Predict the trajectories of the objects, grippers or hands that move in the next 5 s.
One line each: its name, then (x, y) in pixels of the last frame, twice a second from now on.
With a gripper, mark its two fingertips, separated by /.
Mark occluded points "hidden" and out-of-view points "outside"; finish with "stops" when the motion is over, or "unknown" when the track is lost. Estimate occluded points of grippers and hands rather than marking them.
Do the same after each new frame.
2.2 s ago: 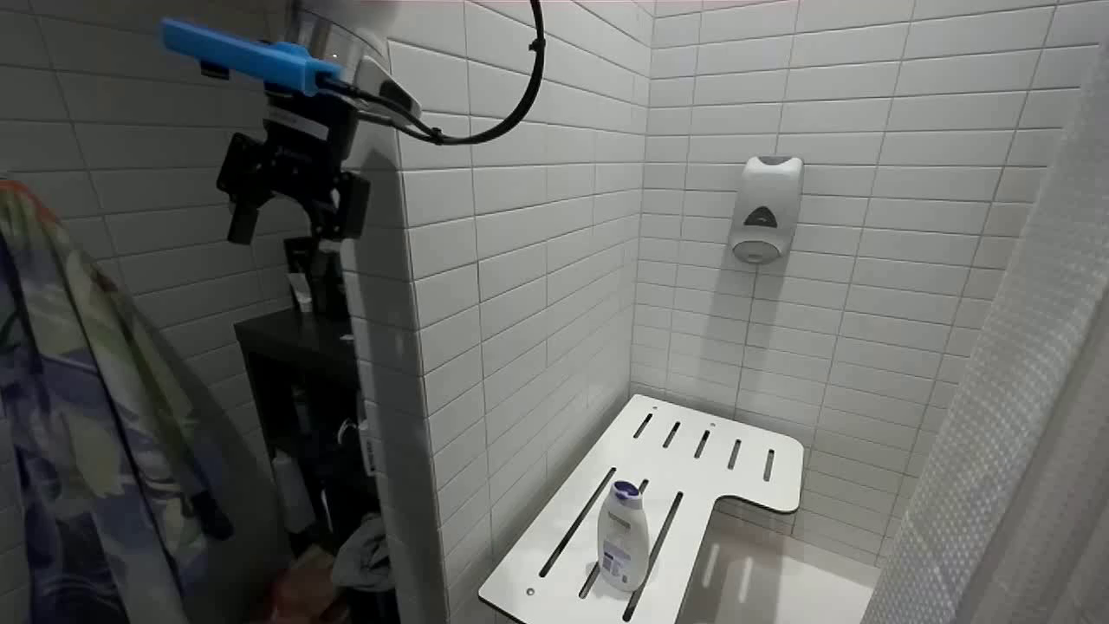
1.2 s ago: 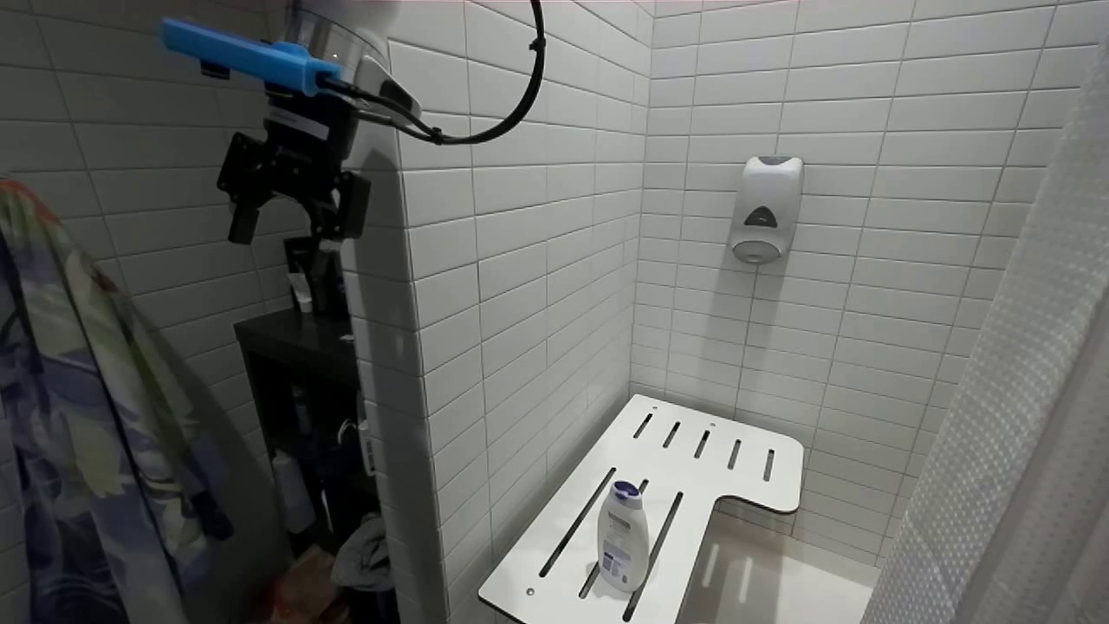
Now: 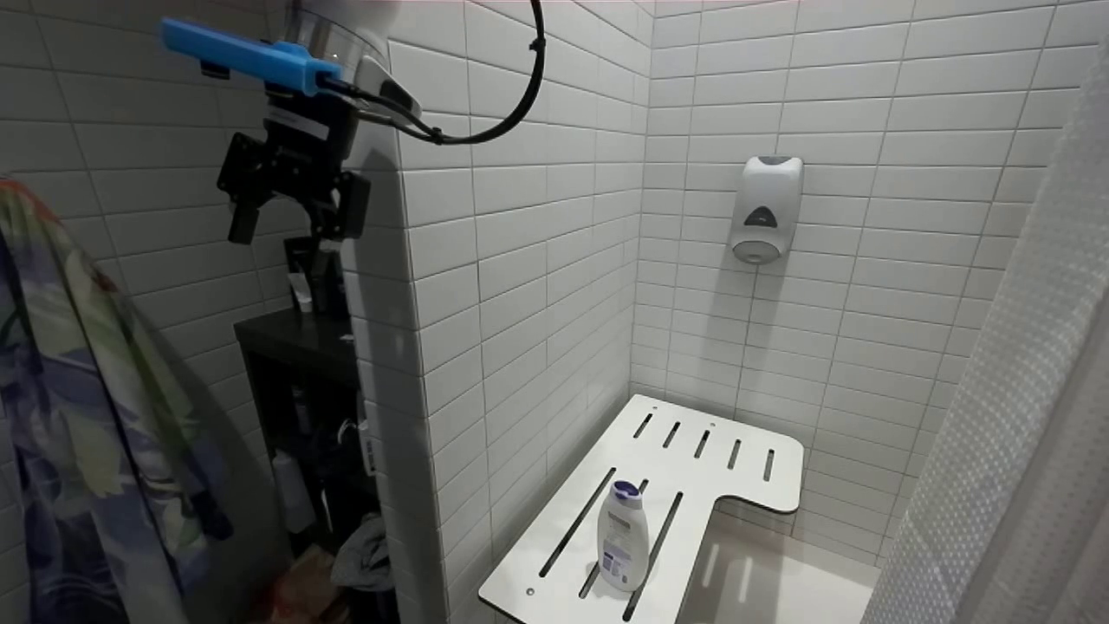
black two-finger gripper: (239, 241)/(317, 272) (192, 265)/(275, 293) (111, 311)/(207, 334) (7, 370)/(120, 380) (0, 366)/(99, 373) (0, 358)/(110, 366) (0, 327)/(84, 330) (0, 294)/(56, 293) (0, 262)/(28, 255) (0, 262)/(37, 255) (0, 262)/(47, 256)

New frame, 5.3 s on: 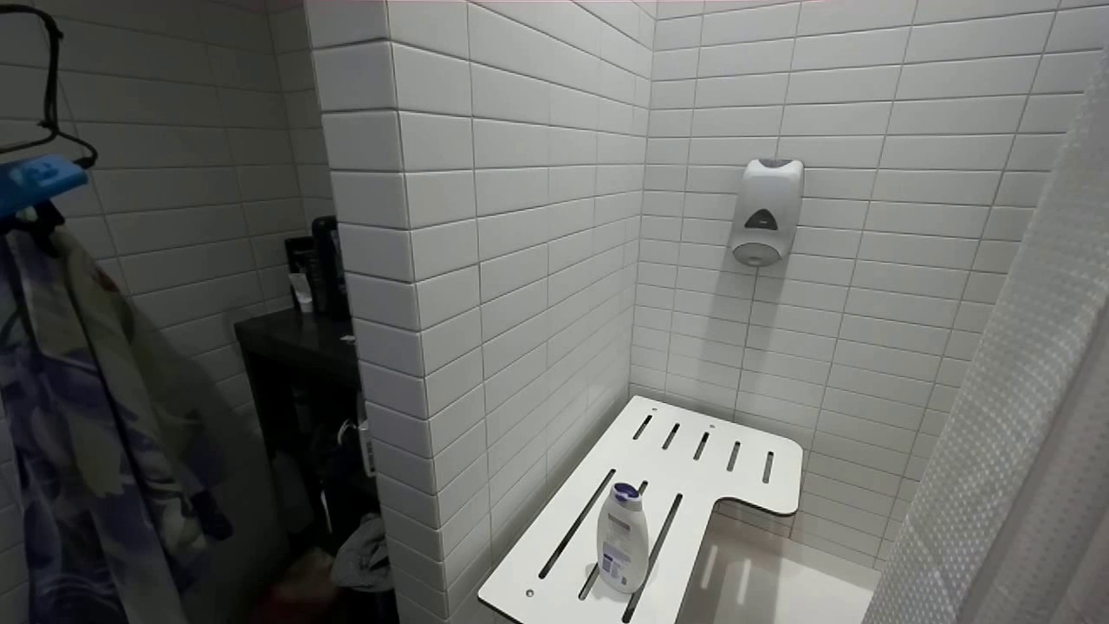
purple and yellow patterned towel: (90, 433) (90, 433) (90, 435) (91, 440) (95, 448) (98, 456) (99, 461) (81, 463) (66, 461) (78, 450) (90, 433)
black two-finger gripper: (0, 262)/(54, 257) (0, 262)/(54, 257) (16, 260)/(51, 256) (32, 259)/(49, 255) (35, 260)/(52, 256) (38, 261)/(54, 258) (31, 261)/(47, 258) (10, 257)/(23, 253) (0, 243)/(5, 239) (0, 215)/(0, 212) (0, 179)/(0, 175)

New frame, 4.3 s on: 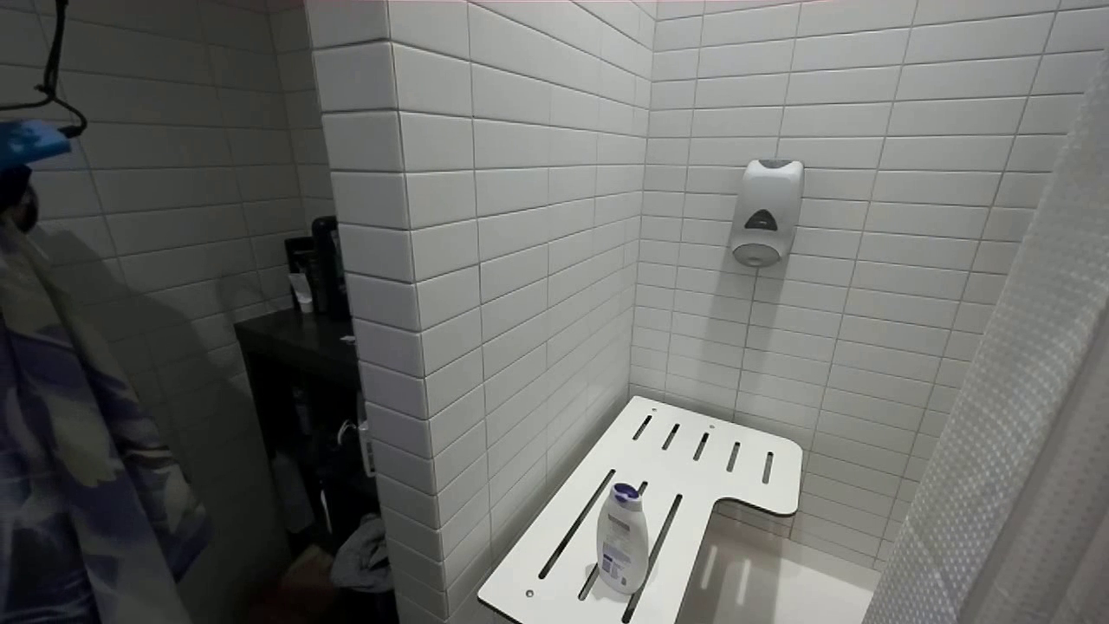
purple and yellow patterned towel: (66, 458) (90, 441) (90, 425) (92, 430) (96, 433) (100, 435) (101, 441) (102, 455) (91, 464) (78, 466) (73, 464)
black two-finger gripper: (0, 232)/(0, 229) (0, 195)/(0, 192) (0, 159)/(0, 156) (0, 162)/(0, 157) (0, 179)/(15, 172) (2, 214)/(54, 206) (2, 238)/(73, 230) (0, 256)/(55, 250) (0, 260)/(29, 255) (0, 252)/(8, 248) (0, 230)/(0, 227)

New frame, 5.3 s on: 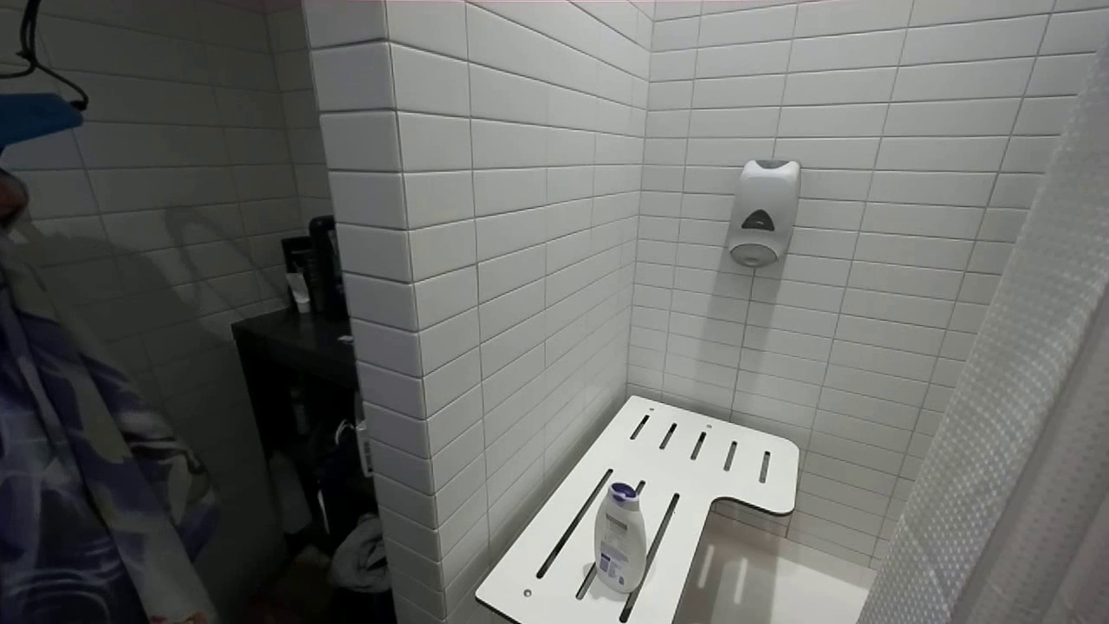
purple and yellow patterned towel: (73, 461) (73, 451) (73, 433) (83, 378) (138, 381) (198, 389) (214, 397) (220, 406) (239, 421) (264, 439) (274, 442)
black two-finger gripper: (0, 203)/(0, 199) (0, 165)/(0, 162) outside (0, 61)/(0, 57) (50, 75)/(55, 71) (104, 91)/(115, 85) (130, 109)/(142, 104) (149, 129)/(162, 123) (182, 158)/(193, 153) (221, 193)/(232, 188) (233, 202)/(243, 197)

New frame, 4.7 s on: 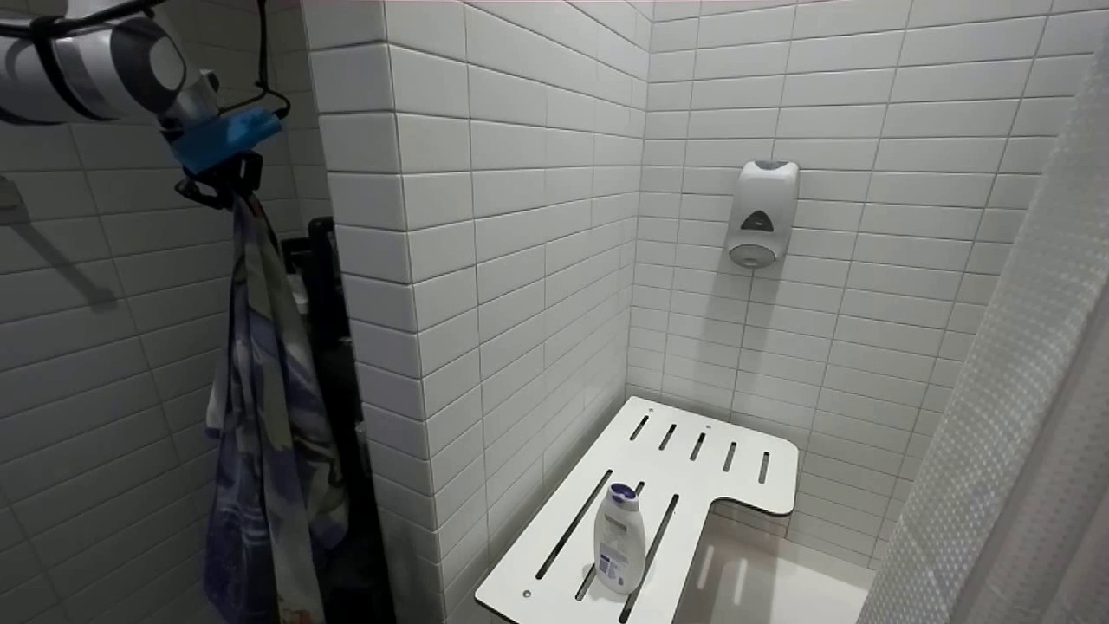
purple and yellow patterned towel: (272, 445) (276, 440) (278, 442) (282, 446) (296, 458) (307, 469) (310, 475) (314, 480) stops
black two-finger gripper: (234, 205)/(244, 199) (233, 201)/(243, 196) (241, 206)/(252, 201) (257, 212)/(268, 207) (299, 228)/(309, 223) (319, 256)/(329, 251) (326, 282)/(336, 277) (333, 307)/(344, 302) (338, 328)/(348, 322) stops

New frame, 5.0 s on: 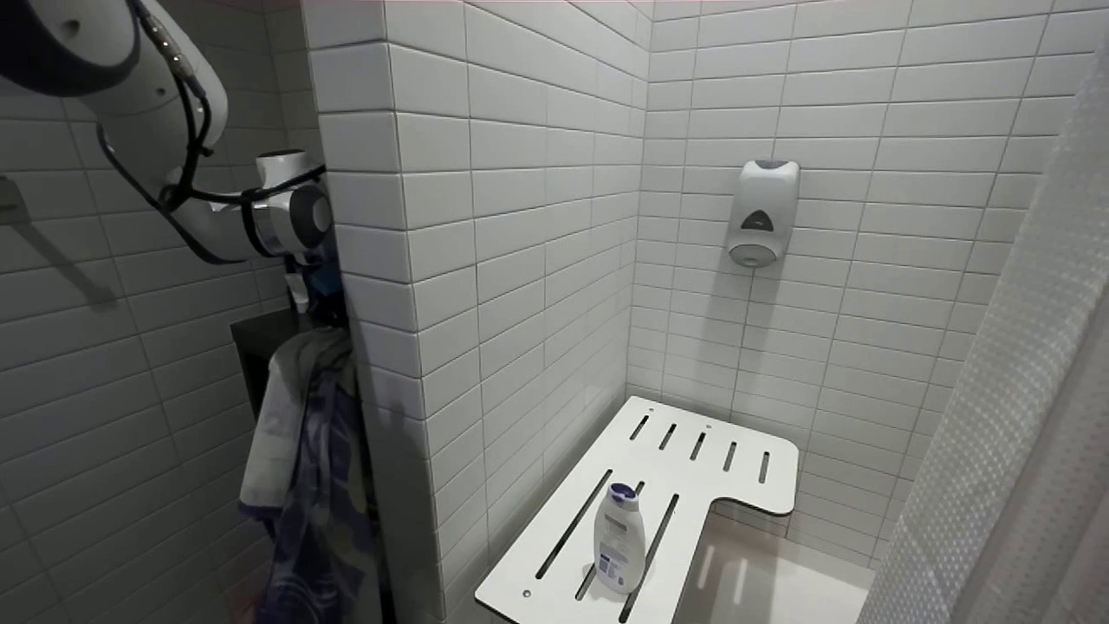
purple and yellow patterned towel: (314, 487) (310, 483) (307, 480) (317, 478) (346, 475) (345, 477) (341, 477) (343, 468) (347, 470) (350, 478) (350, 480)
black two-finger gripper: (338, 329)/(348, 324) (318, 327)/(329, 321) (308, 323)/(318, 318) (353, 312)/(364, 307) (375, 307)/(385, 302) (359, 319)/(369, 314) (339, 319)/(350, 314) (361, 304)/(371, 299) (371, 307)/(386, 301) (369, 321)/(391, 313) (360, 323)/(399, 312)

